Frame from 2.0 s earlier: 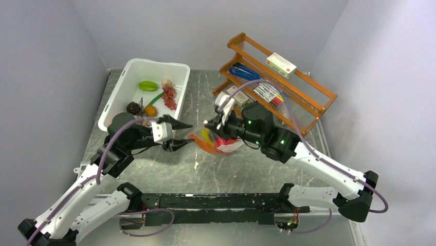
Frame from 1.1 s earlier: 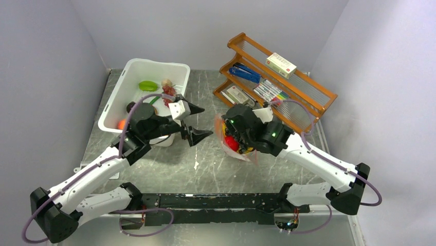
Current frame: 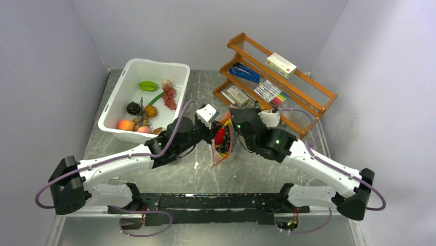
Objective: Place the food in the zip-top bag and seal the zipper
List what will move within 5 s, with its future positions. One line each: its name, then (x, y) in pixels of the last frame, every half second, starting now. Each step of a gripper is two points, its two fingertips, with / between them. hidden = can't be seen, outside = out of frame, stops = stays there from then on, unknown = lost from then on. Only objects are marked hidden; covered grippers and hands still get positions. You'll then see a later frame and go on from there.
clear zip-top bag with orange zipper: (223, 139) (222, 141) (216, 143) (233, 153) (235, 154) (235, 154) (235, 154) (235, 154) (235, 152) (231, 143) (224, 147)
red pomegranate: (221, 136) (215, 140) (215, 142) (268, 160) hidden hidden hidden (322, 198) (318, 201) stops
yellow bananas: (225, 138) (218, 140) (217, 142) (225, 151) (226, 152) (226, 152) (226, 152) (226, 152) (228, 151) (226, 146) (220, 147)
long orange sausage: (219, 137) (210, 138) (207, 137) (221, 142) (223, 143) (223, 143) (223, 143) (223, 143) (225, 141) (222, 139) (218, 139)
bunch of dark grapes: (225, 141) (225, 143) (221, 148) (248, 161) (251, 162) (251, 162) hidden hidden hidden (246, 151) (235, 157)
robot's left gripper: (222, 123)/(223, 124) (214, 119)/(215, 120) (204, 120)/(204, 121) (204, 116)/(206, 124) (230, 138)/(231, 154) (247, 146)/(249, 163) (259, 146)/(263, 162) (256, 146)/(259, 158) (249, 148)/(250, 150) (236, 127)/(237, 128) (230, 132)/(231, 133)
robot's right gripper: (231, 109)/(232, 111) (226, 110)/(245, 104) (225, 109)/(238, 93) (237, 106)/(246, 91) (257, 86)/(273, 86) (281, 96)/(295, 107) (300, 112)/(310, 129) (303, 117)/(312, 135) (303, 120)/(311, 139) (302, 136)/(310, 154) (306, 153)/(311, 171)

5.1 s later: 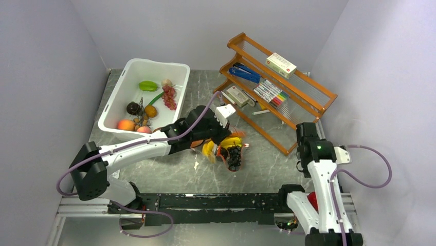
clear zip-top bag with orange zipper: (223, 147) (223, 151) (222, 151) (220, 152) (216, 148) (214, 148) (213, 149) (212, 149) (214, 154) stops
red pomegranate: (316, 201) (315, 202) (314, 200) (316, 203) (317, 203) (317, 203) hidden (313, 170) (314, 169) (300, 172) (297, 179)
yellow bananas: (219, 147) (218, 150) (218, 149) (216, 149) (211, 146) (209, 146) (207, 147) (206, 147) (209, 151) (207, 148) (208, 152)
long orange sausage: (217, 139) (216, 141) (216, 140) (215, 141) (210, 136) (208, 136) (207, 137) (206, 137) (208, 141) stops
bunch of dark grapes: (234, 158) (234, 161) (233, 161) (232, 162) (225, 158) (225, 158) (222, 159) (220, 160) (222, 165) (220, 162) (223, 165)
dark round fruit: (223, 154) (222, 157) (221, 157) (219, 158) (213, 153) (212, 154) (210, 155) (209, 154) (211, 159) (209, 156) (211, 160)
robot's left gripper: (230, 132)/(231, 133) (230, 135)/(231, 136) (227, 130)/(228, 132) (225, 130)/(226, 131) (221, 125)/(222, 127) (218, 123)/(219, 125) (215, 122)/(216, 124) (216, 124)/(217, 125) (219, 128)/(220, 129) stops
robot's right gripper: (308, 154)/(312, 172) (325, 171)/(323, 189) (324, 182)/(321, 199) (320, 188)/(318, 203) (322, 191)/(320, 204) (322, 195)/(320, 203) (322, 194)/(320, 201) (319, 163)/(318, 168) (323, 149)/(320, 167) (318, 158)/(314, 175) (316, 155)/(312, 173)

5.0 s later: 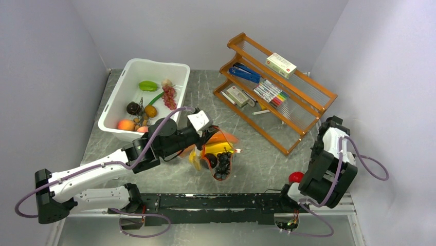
clear zip-top bag with orange zipper: (214, 154) (214, 153) (214, 154) (214, 156) (214, 156) (214, 155) (214, 154) (214, 154) (217, 155) (211, 142) (207, 136)
red pomegranate: (296, 180) (295, 180) (293, 181) (291, 181) (293, 179) (295, 176) (297, 175) (299, 173) (303, 166) (296, 153) (287, 142)
yellow bananas: (208, 152) (208, 150) (208, 151) (209, 153) (209, 153) (208, 152) (208, 152) (208, 152) (211, 153) (206, 138) (203, 134)
long orange sausage: (208, 142) (208, 141) (209, 142) (210, 144) (209, 143) (208, 142) (208, 142) (208, 142) (210, 144) (205, 130) (201, 126)
bunch of dark grapes: (223, 166) (221, 164) (221, 166) (221, 168) (221, 168) (221, 166) (221, 166) (221, 166) (225, 167) (219, 152) (216, 145)
dark round fruit: (211, 160) (209, 157) (209, 158) (210, 161) (210, 162) (209, 161) (208, 160) (209, 161) (212, 161) (208, 146) (204, 141)
robot's left gripper: (218, 126)/(220, 128) (219, 127)/(220, 129) (221, 131)/(222, 132) (220, 131)/(221, 132) (219, 129)/(220, 130) (216, 127)/(217, 128) (217, 127)/(218, 129) (216, 127)/(217, 128) (221, 130)/(222, 131) (216, 117)/(217, 119) (210, 114)/(211, 115)
robot's right gripper: (316, 156)/(312, 174) (311, 160)/(309, 178) (305, 163)/(308, 182) (297, 162)/(304, 183) (289, 168)/(296, 187) (300, 164)/(305, 183) (297, 166)/(300, 181) (301, 167)/(304, 181) (306, 161)/(310, 175) (295, 146)/(303, 159) (282, 142)/(291, 152)

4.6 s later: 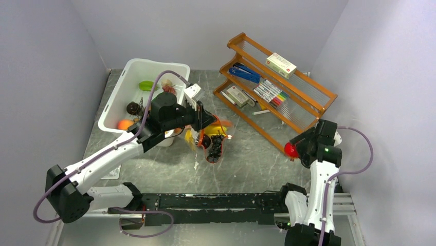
clear zip-top bag with orange zipper: (208, 139) (206, 135) (203, 132) (203, 131) (203, 131) (203, 132) (203, 134) (202, 136) (202, 139) stops
red pomegranate: (292, 150) (286, 138) (279, 127) (258, 121) (230, 124) (210, 127) (208, 129) (207, 131) (207, 135) stops
bunch of dark grapes: (215, 149) (216, 144) (216, 139) (217, 138) (217, 139) (217, 140) (216, 142) (215, 146) (211, 151) stops
robot's left gripper: (216, 117)/(217, 118) (208, 114)/(209, 115) (206, 113)/(207, 113) (206, 113)/(207, 113) (206, 113)/(207, 114) (206, 114)/(207, 115) (206, 115)/(207, 116) (207, 118)/(208, 119) stops
robot's right gripper: (292, 143)/(300, 156) (280, 139)/(290, 149) (277, 123)/(288, 131) (262, 115)/(273, 121) (209, 131)/(222, 131) (206, 126)/(220, 127) (206, 126)/(227, 121) (232, 118)/(238, 113) (232, 132)/(235, 121) (226, 144)/(227, 133) (224, 141)/(225, 132)

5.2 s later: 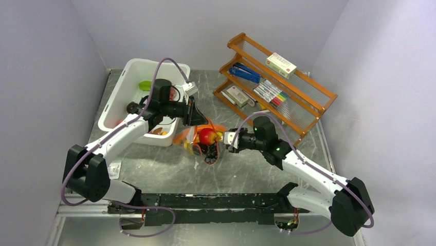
red pomegranate: (207, 136) (207, 136) (205, 135) (204, 143) (203, 140) (200, 141) (197, 141) stops
yellow bananas: (201, 142) (202, 142) (213, 143) (214, 144) (212, 144) (210, 144) (207, 145) stops
long orange sausage: (198, 132) (199, 131) (209, 128) (210, 132) (206, 131) (204, 133) (202, 134) (201, 132) stops
bunch of dark grapes: (211, 154) (209, 153) (200, 148) (202, 156) (197, 152) (194, 154) (190, 155) (189, 152) stops
robot's left gripper: (207, 121)/(208, 122) (207, 121)/(208, 122) (200, 106)/(204, 112) (212, 117)/(211, 132) (211, 127)/(211, 144) (209, 131)/(209, 133) stops
robot's right gripper: (223, 140)/(224, 132) (223, 136)/(223, 135) (227, 137)/(227, 136) (222, 143)/(223, 142) (220, 140)/(220, 139) (220, 141)/(220, 140) (216, 148)/(219, 136) (211, 158)/(213, 144) (212, 148)/(214, 138) (209, 148)/(211, 137) (208, 142)/(208, 141)

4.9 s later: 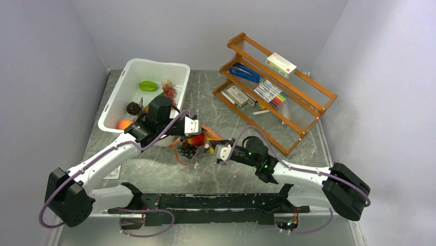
bunch of dark grapes: (188, 150) (185, 149) (188, 154) (184, 148) (184, 149) (186, 149) (187, 149) (188, 148) (189, 147) (195, 149) (197, 149)
robot's left gripper: (206, 131)/(206, 132) (204, 120)/(205, 131) (204, 114)/(202, 135) (209, 129)/(206, 145) (212, 137)/(211, 148) (211, 137)/(211, 139) (210, 138)/(209, 140) (210, 138)/(210, 141) (210, 139)/(210, 141) (207, 135)/(207, 138) (207, 135)/(207, 137)
robot's right gripper: (208, 143)/(209, 141) (208, 141)/(208, 140) (210, 141)/(210, 140) (209, 139)/(210, 138) (209, 138)/(209, 137) (210, 138)/(211, 137) (211, 145)/(213, 140) (208, 144)/(212, 132) (206, 140)/(206, 139) (214, 139)/(214, 138) (211, 142)/(212, 134)

